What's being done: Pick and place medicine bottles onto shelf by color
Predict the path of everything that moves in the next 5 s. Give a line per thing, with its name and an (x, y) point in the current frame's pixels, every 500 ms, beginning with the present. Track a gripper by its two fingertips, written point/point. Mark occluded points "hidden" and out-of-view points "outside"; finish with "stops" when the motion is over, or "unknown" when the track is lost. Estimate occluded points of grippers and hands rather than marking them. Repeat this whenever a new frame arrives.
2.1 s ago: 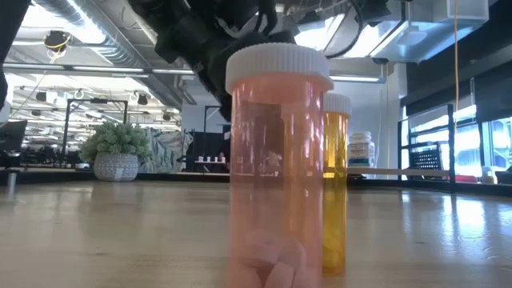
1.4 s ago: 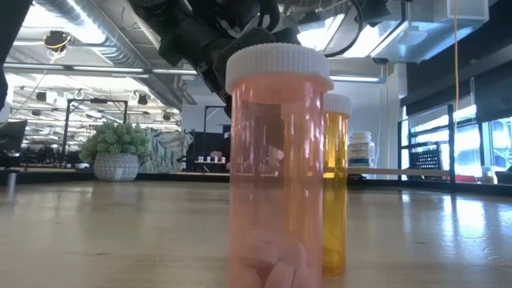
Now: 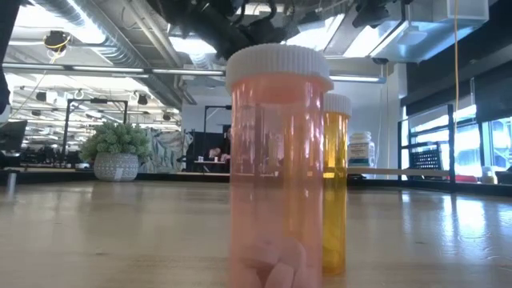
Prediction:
robot's left gripper: (284, 95)/(290, 91) (282, 95)/(287, 92) (283, 119)/(289, 118) (280, 113)/(288, 111) (285, 109)/(294, 107) (280, 125)/(289, 124) (277, 135)/(286, 134) (273, 135)/(282, 135) stops
robot's right gripper: (374, 5)/(354, 26) (374, 5)/(354, 26) (373, 6)/(354, 27) (373, 6)/(354, 27) (373, 6)/(354, 27) (374, 6)/(354, 27) (367, 15)/(352, 32) stops

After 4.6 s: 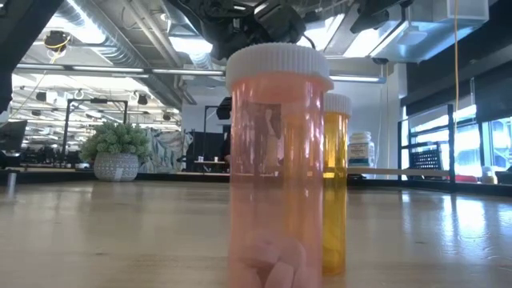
robot's left gripper: (272, 138)/(281, 138) (272, 138)/(281, 138) (271, 139)/(282, 138) (269, 140)/(283, 140) (269, 137)/(283, 137) (271, 133)/(285, 134) (271, 134)/(285, 135) (268, 132)/(282, 134) (270, 125)/(284, 126) (276, 114)/(290, 114) (283, 100)/(298, 101)

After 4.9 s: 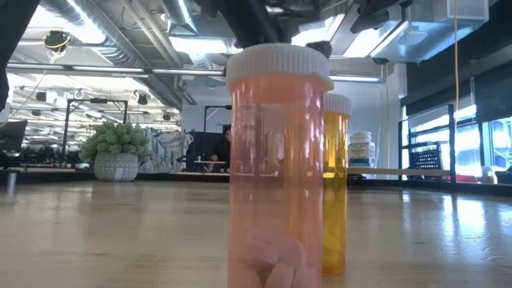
robot's left gripper: (286, 97)/(301, 97) (269, 117)/(284, 120) (272, 142)/(285, 144) (276, 151)/(288, 152) (276, 154)/(287, 156) (276, 155)/(287, 157) (275, 155)/(286, 157) (274, 155)/(284, 158) (284, 143)/(295, 144) (270, 65)/(280, 59) (220, 27)/(224, 5)

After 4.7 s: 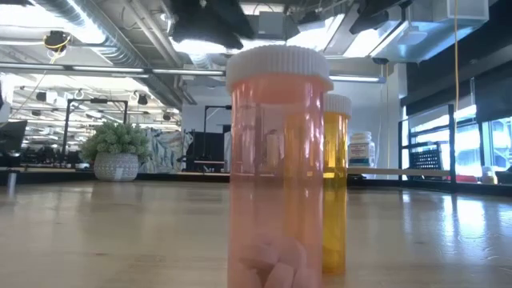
robot's left gripper: (247, 46)/(256, 35) (182, 22)/outside (121, 22)/outside (103, 37)/outside (105, 37)/outside (105, 38)/outside (115, 52)/(97, 19) (144, 58)/(136, 33) (155, 36)/(158, 8) (137, 20)/outside (132, 1)/outside
robot's right gripper: (366, 16)/(351, 33) (365, 15)/(351, 32) (362, 13)/(347, 29) outside/(325, 3) outside outside/(330, 20) (399, 19)/(317, 50) (417, 8)/(329, 54) outside/(386, 49) (429, 3)/(325, 46) (399, 86)/(292, 112)

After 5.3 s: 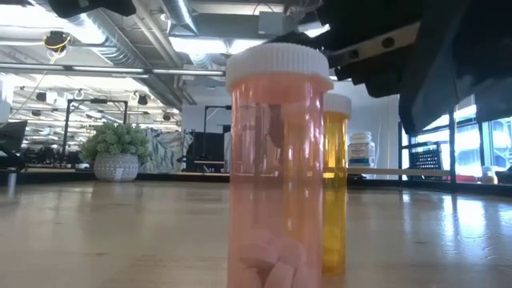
amber pill bottle with white cap: (315, 185) (315, 185) (315, 185) (315, 185) (315, 185) (314, 184) (313, 184) (313, 184) (309, 183) (313, 126) (318, 54)
robot's left gripper: (132, 1)/outside (133, 2)/outside (137, 3)/outside (138, 3)/outside (137, 3)/outside (137, 3)/outside (138, 3)/outside (138, 2)/outside (138, 2)/outside (138, 2)/outside (145, 5)/outside
robot's right gripper: (407, 122)/(289, 141) (390, 98)/(272, 121) (375, 98)/(272, 116) (376, 163)/(273, 166) (362, 143)/(265, 156) (346, 144)/(278, 157) (341, 106)/(282, 127) (349, 127)/(290, 141) (343, 131)/(293, 143) (336, 89)/(293, 106) (326, 36)/(310, 47)

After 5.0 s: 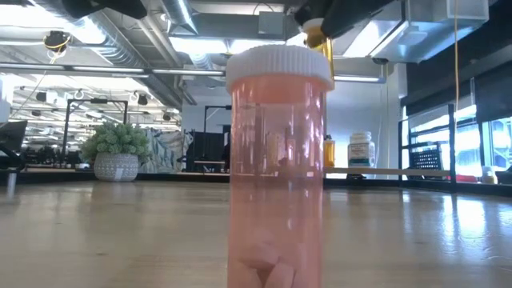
amber pill bottle with white cap: (318, 54) (330, 61) (336, 120) (339, 138) (340, 145) (337, 151) (333, 154) (334, 154) (336, 154) stops
robot's left gripper: (145, 5)/outside (173, 27)/(176, 1) (199, 51)/(209, 32) (210, 64)/(222, 50) (211, 66)/(223, 52) (212, 65)/(224, 51) (218, 58)/(230, 48) stops
robot's right gripper: (326, 36)/(310, 47) (329, 46)/(324, 52) (331, 106)/(333, 109) (338, 131)/(341, 133) (334, 132)/(337, 135) (333, 143)/(335, 144) (329, 145)/(332, 146) (330, 146)/(333, 147) (334, 146)/(336, 147) (336, 150)/(340, 151) (331, 144)/(336, 146)

